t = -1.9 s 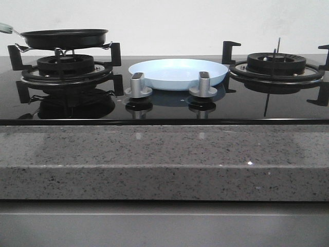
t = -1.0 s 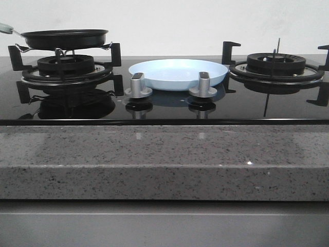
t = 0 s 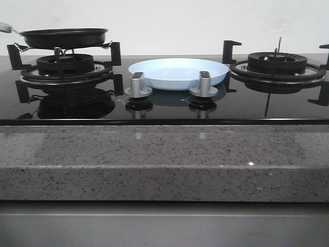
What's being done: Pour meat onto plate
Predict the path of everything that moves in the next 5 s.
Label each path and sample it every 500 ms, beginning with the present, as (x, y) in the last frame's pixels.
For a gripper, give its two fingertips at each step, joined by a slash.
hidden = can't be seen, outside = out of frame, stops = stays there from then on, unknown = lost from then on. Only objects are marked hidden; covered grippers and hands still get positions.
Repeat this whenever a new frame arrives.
light blue plate: (178, 74) (178, 74) (178, 74) (178, 74) (178, 74) (178, 74) (177, 74) (177, 67) (177, 40) (173, 46) (170, 58)
robot's right gripper: outside outside outside outside outside/(298, 6) (223, 32)/(239, 35) (206, 66)/(221, 67) (212, 55)/(213, 55) (221, 10)/(222, 10) (225, 38)/(226, 38) (222, 38)/(224, 39)

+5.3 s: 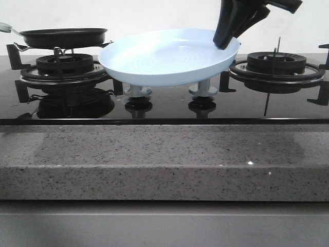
black frying pan: (64, 39) (64, 39) (64, 39) (66, 36) (78, 14) (105, 3) (136, 6) (142, 5) (149, 2) (139, 6) (105, 17)
brown meat pieces: hidden hidden hidden hidden hidden hidden (139, 15) (152, 41) (159, 57) (162, 64) (162, 64)
robot's left gripper: outside outside outside/(2, 6) outside/(2, 10) outside outside outside outside outside outside outside

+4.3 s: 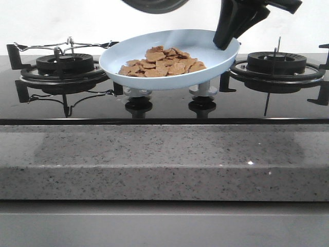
light blue plate: (170, 60) (170, 60) (170, 60) (170, 60) (170, 60) (170, 60) (170, 60) (170, 60) (170, 59) (171, 49) (176, 66)
black frying pan: (153, 2) (119, 12) (85, 23) (58, 33) (60, 39) stops
brown meat pieces: (162, 64) (162, 64) (162, 64) (162, 64) (162, 64) (162, 64) (162, 64) (162, 64) (162, 63) (163, 53) (168, 69)
robot's right gripper: (222, 39)/(223, 39) (222, 39)/(223, 39) (222, 39)/(223, 39) (222, 39)/(223, 39) (222, 39)/(223, 39) (222, 39)/(223, 39) (222, 39)/(223, 39) (222, 39)/(223, 39) (222, 38)/(223, 39) (223, 32)/(224, 33) (219, 56)/(220, 57)

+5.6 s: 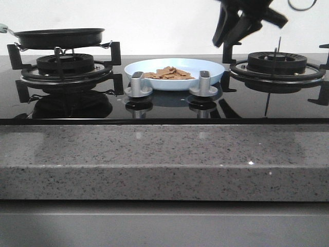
robot's right gripper: (217, 39)/(227, 43) (236, 14)/(236, 14) outside outside outside outside outside outside outside outside outside

